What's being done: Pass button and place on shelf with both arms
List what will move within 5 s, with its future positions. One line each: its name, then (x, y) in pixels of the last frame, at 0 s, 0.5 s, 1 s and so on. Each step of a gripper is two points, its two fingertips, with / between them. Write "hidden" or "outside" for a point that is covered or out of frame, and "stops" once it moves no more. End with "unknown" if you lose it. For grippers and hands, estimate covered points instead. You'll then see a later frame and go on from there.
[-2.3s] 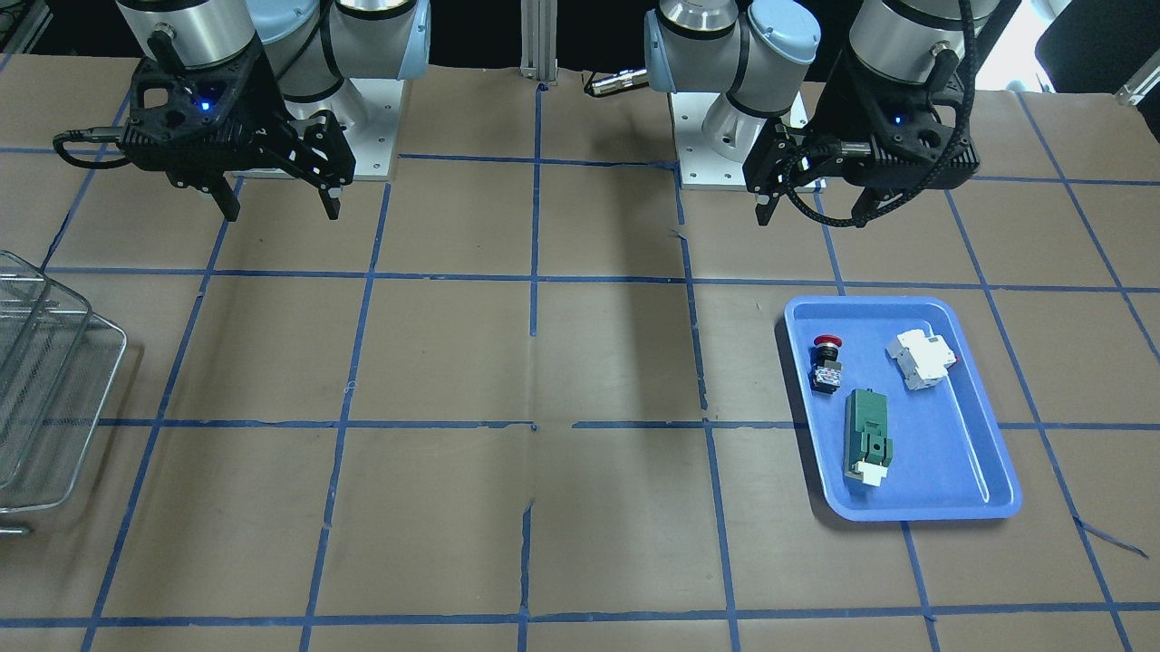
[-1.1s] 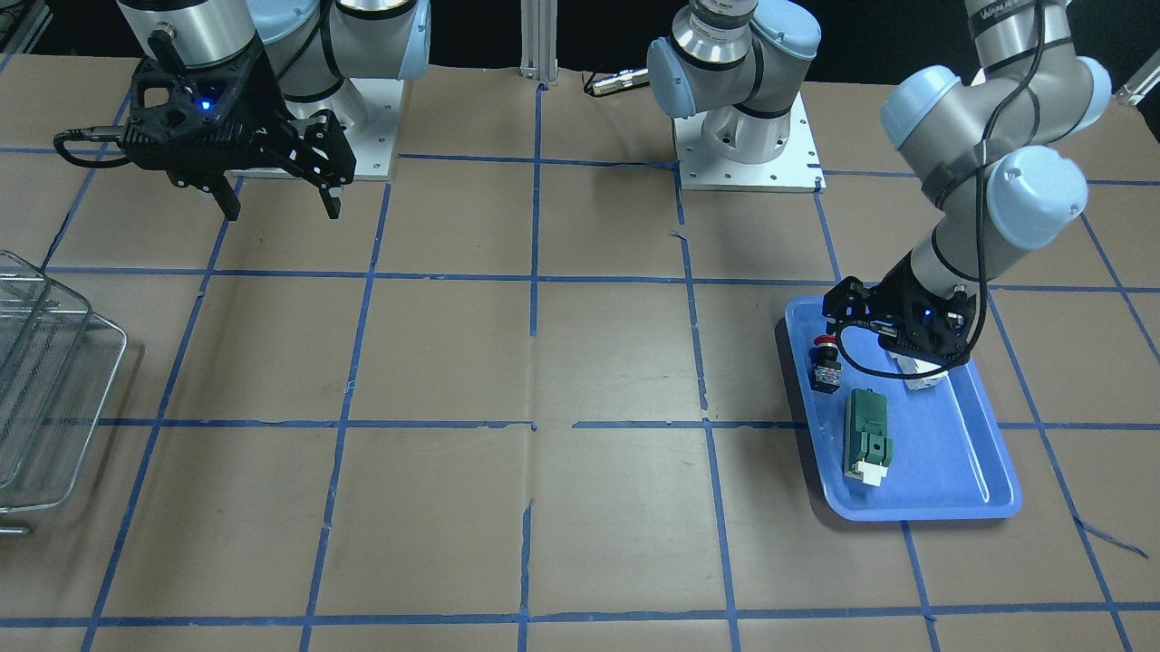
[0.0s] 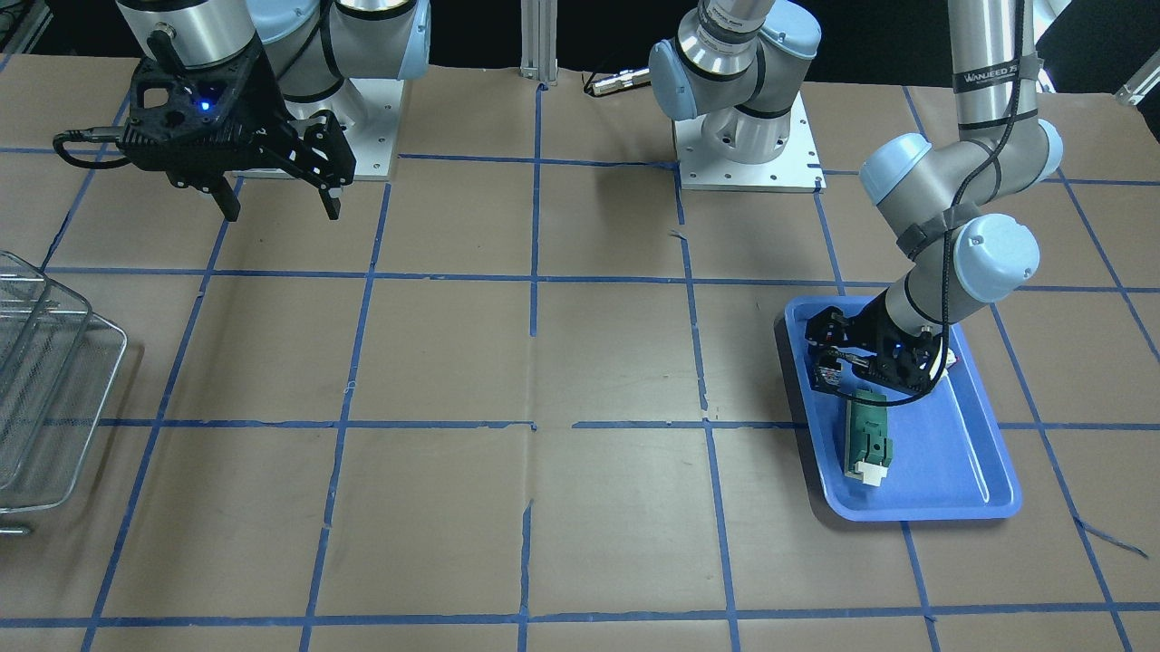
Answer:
red-capped push button: (826, 362) (826, 362) (830, 363) (835, 364) (799, 345) (707, 299) (634, 266) (581, 247) (528, 228) (505, 222) (496, 221)
robot's left gripper: (865, 369)/(809, 350) (859, 367)/(809, 350) (845, 364)/(809, 351) (834, 360)/(815, 353) (844, 354)/(824, 346) (766, 314)/(744, 299) (622, 261)/(612, 239) (531, 247)/(525, 225) (524, 240)/(521, 218) (542, 246)/(539, 223) (516, 238)/(514, 216)
robot's right gripper: (331, 215)/(239, 216) (331, 215)/(240, 217) (331, 215)/(239, 216) (331, 215)/(238, 216) (327, 215)/(234, 216) (325, 215)/(232, 216) (322, 216)/(229, 216) (305, 219)/(211, 221) (263, 218)/(179, 233) (267, 178)/(230, 212) (330, 173)/(316, 216)

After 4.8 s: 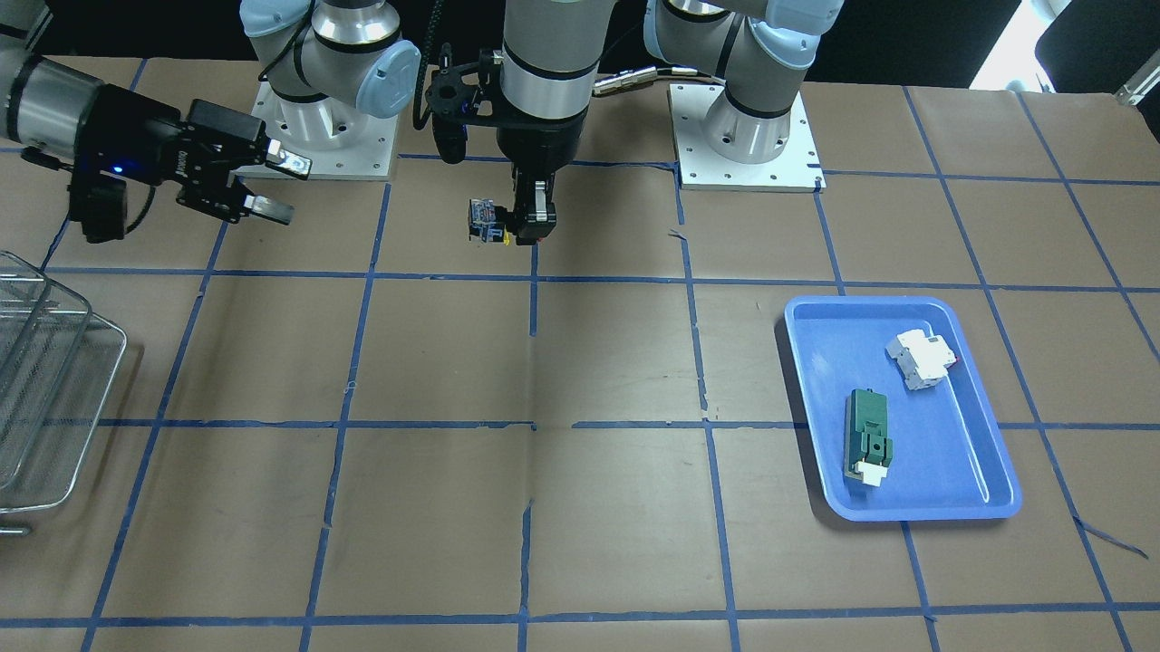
red-capped push button: (498, 221) (490, 222) (482, 223) (482, 223) (482, 223) (482, 223) (482, 223) (482, 227) (468, 234) (328, 242) (189, 249)
robot's left gripper: (524, 240)/(521, 217) (508, 241)/(505, 218) (507, 242)/(504, 220) (508, 242)/(505, 220) (507, 242)/(504, 220) (507, 242)/(504, 220) (507, 242)/(505, 220) (510, 248)/(501, 210) (522, 248)/(504, 185) (607, 244)/(573, 180) (772, 241)/(704, 189)
robot's right gripper: (307, 174)/(290, 215) (373, 170)/(363, 218) (413, 170)/(402, 224) (437, 186)/(424, 244) (459, 179)/(447, 238) (462, 185)/(450, 242) (469, 209)/(464, 231) (468, 209)/(463, 230) (448, 215)/(439, 236) (357, 226)/(340, 243) (203, 231)/(179, 242)

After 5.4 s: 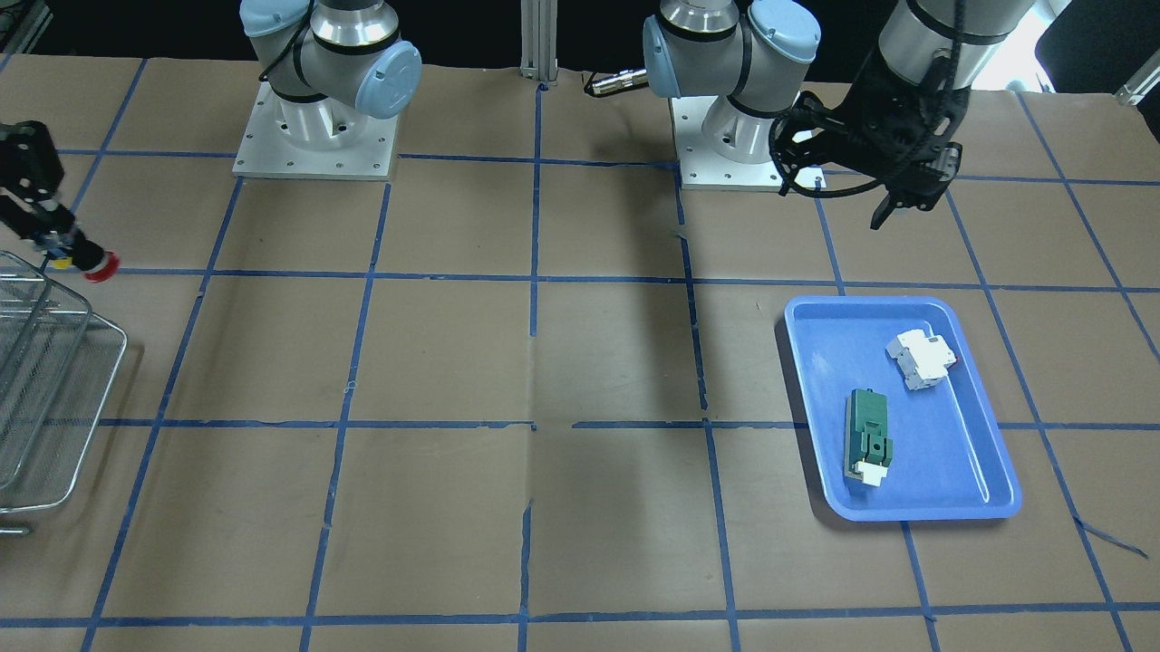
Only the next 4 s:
robot's left gripper: (866, 223)/(784, 193) (823, 210)/(738, 196) (826, 217)/(739, 206) stops
robot's right gripper: (76, 228)/(45, 234) outside outside outside outside (44, 245)/outside (211, 232)/(131, 226) (298, 228)/(218, 219) (317, 226)/(218, 216)

